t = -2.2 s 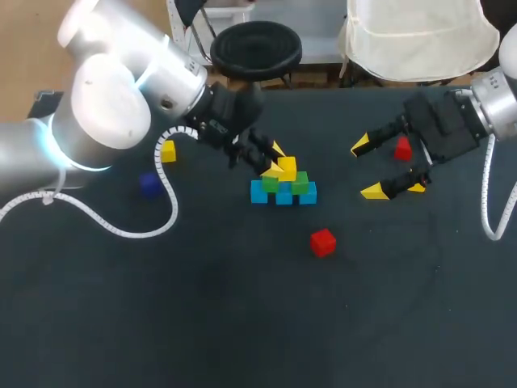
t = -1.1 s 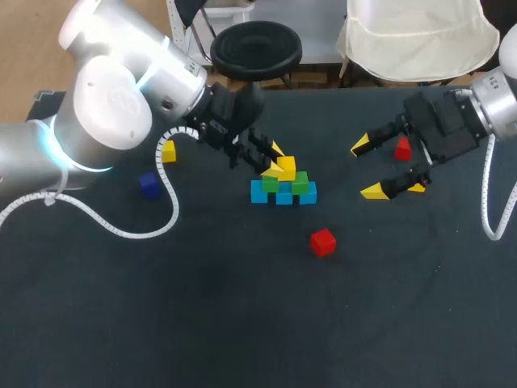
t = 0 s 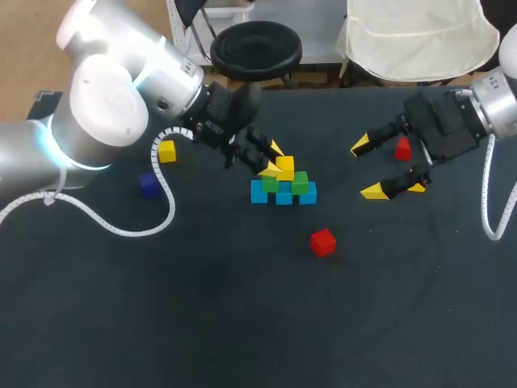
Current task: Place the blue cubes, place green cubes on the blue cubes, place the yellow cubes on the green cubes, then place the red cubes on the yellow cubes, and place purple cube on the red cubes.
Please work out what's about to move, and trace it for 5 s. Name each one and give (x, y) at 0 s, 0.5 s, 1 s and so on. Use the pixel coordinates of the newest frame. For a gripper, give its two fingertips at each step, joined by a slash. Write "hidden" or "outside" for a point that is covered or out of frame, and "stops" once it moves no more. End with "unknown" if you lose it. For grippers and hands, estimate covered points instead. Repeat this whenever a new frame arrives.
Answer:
robot's left gripper: (281, 159)/(279, 171) (282, 159)/(280, 171) (282, 160)/(280, 172) (282, 160)/(280, 172) (281, 158)/(279, 171) (283, 144)/(279, 179) (274, 126)/(274, 162) (252, 126)/(254, 162) (229, 130)/(233, 164) (225, 134)/(232, 167) (225, 134)/(231, 168)
robot's right gripper: (363, 193)/(355, 153) (363, 193)/(355, 153) (363, 193)/(355, 153) (363, 193)/(355, 153) (363, 193)/(355, 153) (363, 193)/(355, 153) (363, 193)/(355, 153) (363, 193)/(355, 153) (363, 193)/(355, 153) (364, 192)/(355, 153) (416, 194)/(408, 155)

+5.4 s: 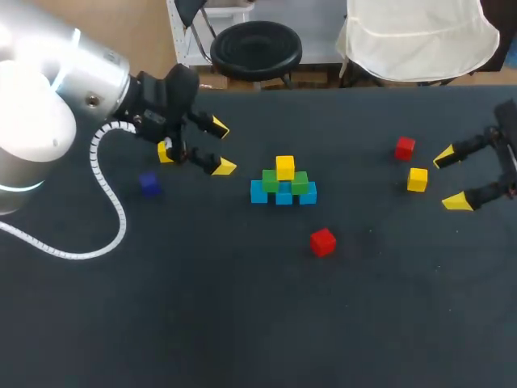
yellow cube: (418, 179) (418, 179) (418, 179) (418, 179) (418, 179) (418, 179) (418, 179) (418, 179) (417, 181) (406, 171) (388, 155)
robot's left gripper: (225, 134)/(231, 168) (225, 134)/(232, 168) (224, 123)/(227, 159) (219, 118)/(221, 152) stops
robot's right gripper: (444, 203)/(437, 166) (444, 200)/(435, 163) (444, 191)/(434, 156) (445, 202)/(434, 167) (441, 201)/(434, 167) (438, 203)/(431, 170) (431, 196)/(423, 164) (426, 193)/(420, 168) (420, 186)/(417, 173) (415, 175)/(412, 164) (387, 154)/(383, 143)

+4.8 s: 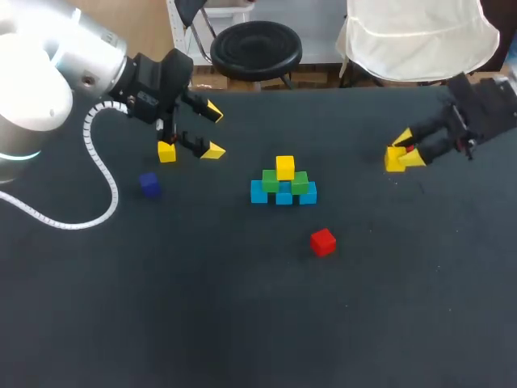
yellow cube: (396, 159) (376, 150) (371, 147) (346, 140) (323, 152) (316, 167) (316, 173) (315, 177) stops
robot's right gripper: (400, 161)/(396, 149) (380, 151)/(375, 139) (380, 151)/(376, 139) (348, 140)/(344, 127) (325, 154)/(323, 141) (319, 170)/(317, 157) (319, 175)/(317, 162) (318, 181)/(314, 168) stops

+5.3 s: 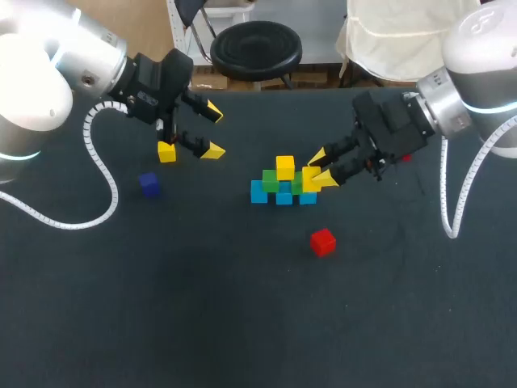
yellow cube: (312, 179) (312, 177) (310, 177) (309, 177) (309, 177) (309, 177) (309, 176) (307, 175) (320, 219) (323, 229) (323, 229)
robot's right gripper: (315, 181)/(312, 169) (314, 179)/(312, 167) (313, 179)/(310, 167) (313, 178)/(309, 166) (312, 176)/(309, 164) (312, 178)/(308, 166) (312, 177)/(309, 166) (311, 177)/(308, 165) (312, 184)/(305, 159) (323, 187)/(315, 153) (342, 229)/(336, 192)

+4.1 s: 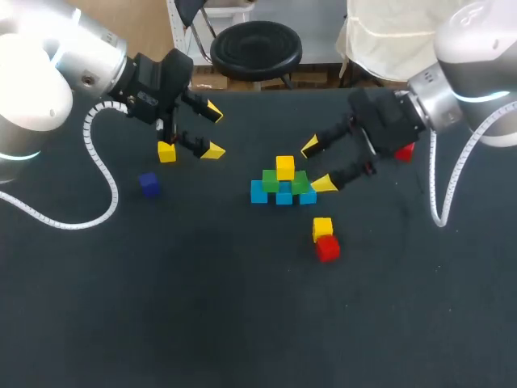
yellow cube: (323, 230) (323, 229) (323, 229) (323, 229) (323, 229) (323, 229) (323, 228) (322, 226) (320, 223) (319, 219) (325, 203)
robot's right gripper: (313, 186)/(305, 156) (329, 191)/(321, 158) (342, 234)/(337, 195) (340, 236)/(334, 197) (336, 238)/(330, 201) (336, 235)/(330, 204) (331, 231)/(326, 208) (330, 236)/(322, 208) (325, 229)/(319, 211) (321, 224)/(316, 212) (328, 208)/(323, 195)

